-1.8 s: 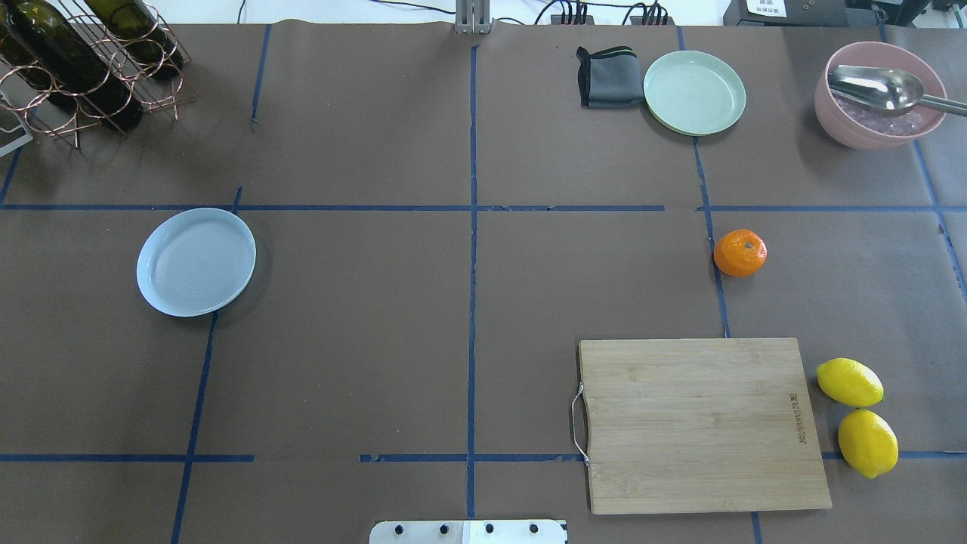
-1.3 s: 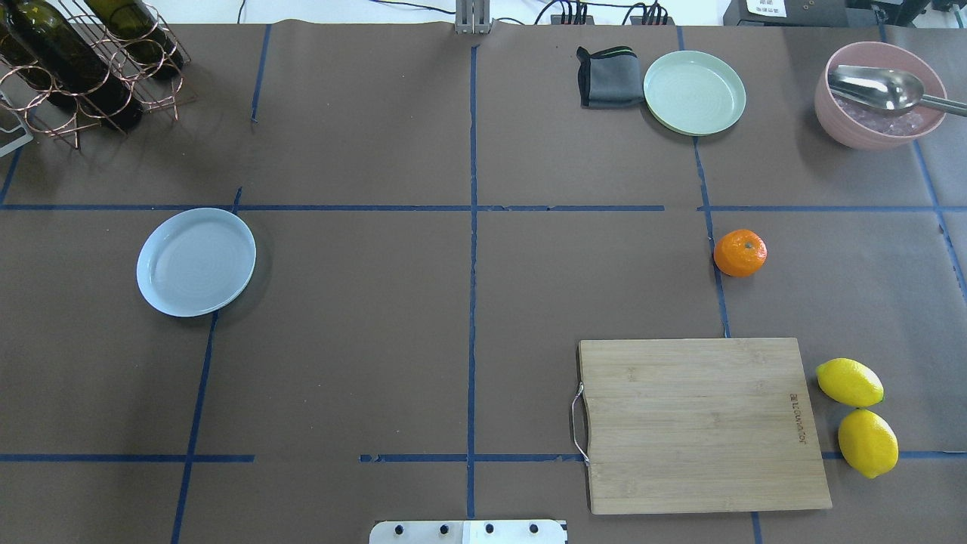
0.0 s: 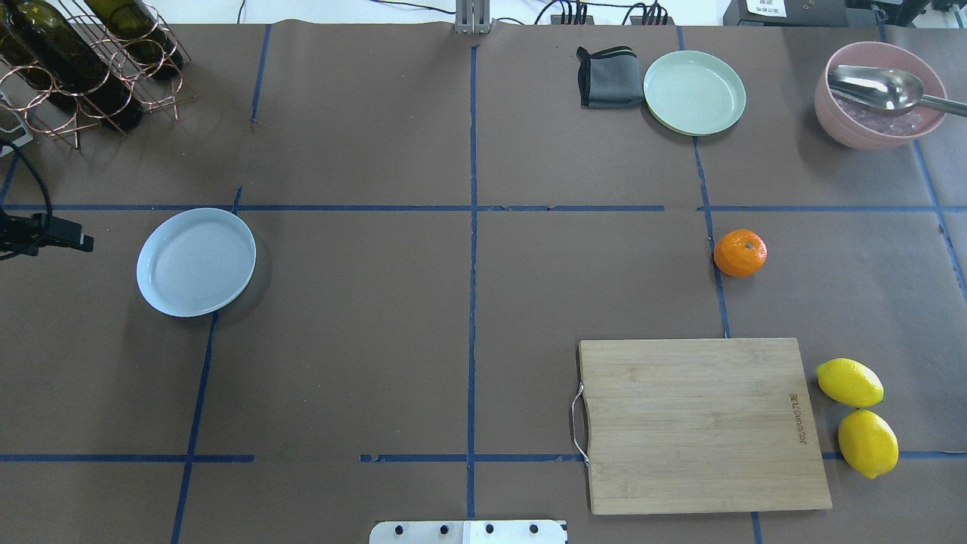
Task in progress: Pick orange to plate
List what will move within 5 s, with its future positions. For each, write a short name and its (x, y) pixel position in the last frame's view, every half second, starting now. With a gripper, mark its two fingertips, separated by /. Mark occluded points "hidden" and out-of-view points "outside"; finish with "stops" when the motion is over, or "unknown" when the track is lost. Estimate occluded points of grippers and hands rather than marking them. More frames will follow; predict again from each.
light blue plate: (196, 261) (196, 261) (196, 261) (196, 262) (200, 265) (208, 221) (292, 190) (388, 194) (433, 223) (476, 251) (473, 255)
robot's left gripper: (37, 248)/(88, 245) (95, 264)/(145, 261) (112, 272)/(159, 270) (129, 275)/(156, 274) (144, 270)/(146, 270) (135, 230)/(137, 230) (220, 175)/(221, 174) (344, 216)/(346, 215) (411, 256)/(413, 255) (423, 274)/(424, 273) (403, 270)/(425, 258)
robot's right gripper: outside outside outside outside outside outside outside outside (911, 183)/outside (885, 194)/(943, 201) (873, 200)/(930, 207)

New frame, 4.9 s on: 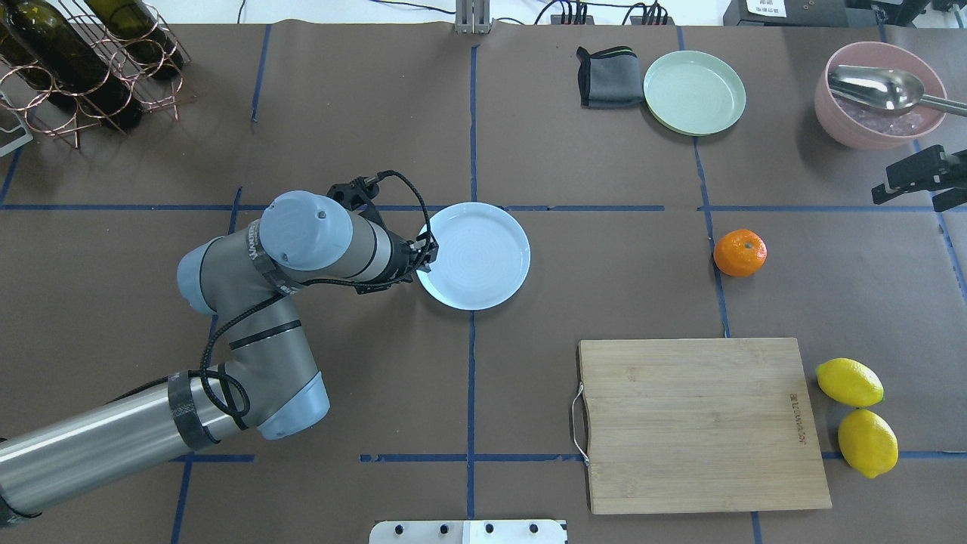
orange: (740, 252) (740, 252) (740, 252) (740, 252) (740, 252) (740, 252) (735, 252) (725, 238) (692, 220) (598, 229) (511, 237)
robot's left gripper: (412, 273)/(422, 267) (364, 249)/(412, 225) (303, 217)/(360, 198) (236, 189)/(299, 174) (200, 171)/(265, 156) (194, 173)/(259, 157) (193, 174)/(258, 159) (167, 153)/(235, 140) (60, 108)/(136, 112) outside outside
robot's right gripper: (876, 198)/(934, 205) (845, 211)/(903, 214) (761, 223)/(818, 222) (725, 238)/(781, 233) (722, 246)/(777, 241) (714, 253)/(768, 247) (713, 252)/(758, 247) (703, 238)/(746, 233) (671, 214)/(715, 208) (571, 224)/(617, 219) (486, 234)/(531, 229)

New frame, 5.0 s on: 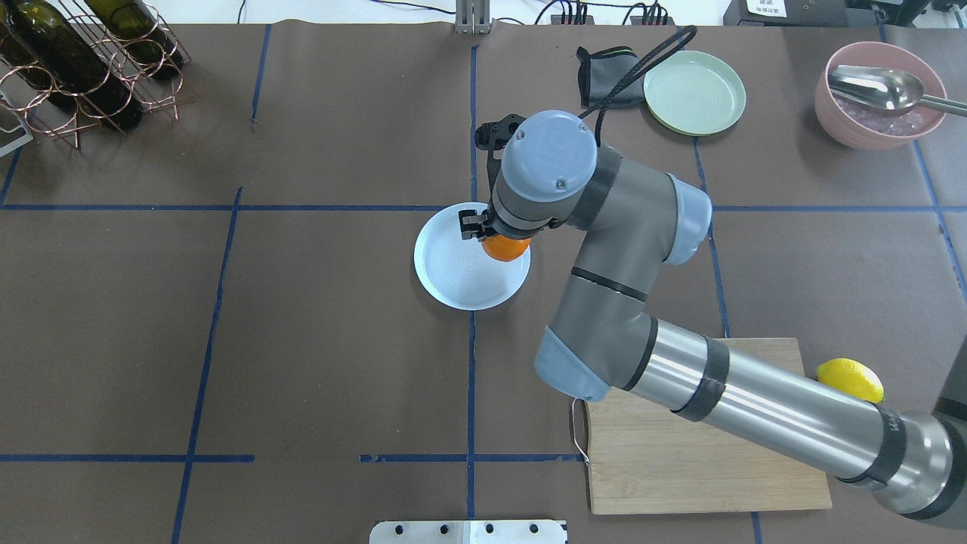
orange: (506, 237) (482, 248) (476, 248) stops
robot's right gripper: (483, 235)/(528, 229) (460, 248)/(503, 241) (448, 247)/(497, 239) (471, 214)/(530, 206) (649, 178)/(713, 160) (860, 173)/(919, 152) outside outside outside stops

